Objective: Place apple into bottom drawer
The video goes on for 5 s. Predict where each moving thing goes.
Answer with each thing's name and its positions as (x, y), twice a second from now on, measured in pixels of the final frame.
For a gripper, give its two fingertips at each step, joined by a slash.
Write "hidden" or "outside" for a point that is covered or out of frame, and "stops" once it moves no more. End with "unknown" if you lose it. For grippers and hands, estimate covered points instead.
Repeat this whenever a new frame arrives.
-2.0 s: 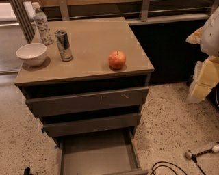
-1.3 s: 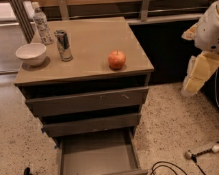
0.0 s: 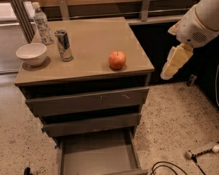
robot gripper: (164, 78)/(169, 31) (150, 63)/(160, 23) (137, 54)/(147, 17) (137, 56)/(147, 21) (134, 59)/(142, 27) (129, 63)/(136, 33) (124, 66)/(130, 36) (120, 68)/(125, 37) (117, 70)/(122, 38) (115, 69)/(120, 42) (113, 65)/(116, 49)

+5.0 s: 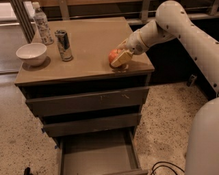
red apple: (117, 58) (117, 58) (117, 58) (117, 62) (116, 71) (115, 90) (113, 109) (113, 111) (113, 117) (113, 126) (114, 130)
robot gripper: (113, 65)/(116, 49) (113, 65)/(116, 49) (113, 66)/(116, 49) (113, 71)/(115, 52) (113, 81)/(115, 60) (111, 100)/(112, 80) (109, 119)/(109, 100) (109, 121)/(109, 102) (110, 126)/(109, 108) (111, 134)/(110, 118) (111, 138)/(110, 123)

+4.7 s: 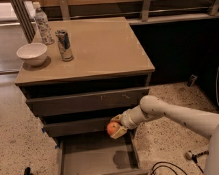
red apple: (114, 129) (114, 131) (113, 137) (112, 142) (112, 145) (111, 148) (112, 149) (112, 151) (111, 152) (110, 152) (109, 153)
robot gripper: (111, 137)/(111, 121) (111, 139)/(110, 123) (111, 145)/(109, 130) (110, 150)/(108, 136) (110, 153)/(108, 139) (110, 156)/(108, 142) (110, 157)/(109, 143) (111, 159)/(109, 145) (110, 159)/(108, 145) (109, 159)/(107, 146) (108, 160)/(106, 146)

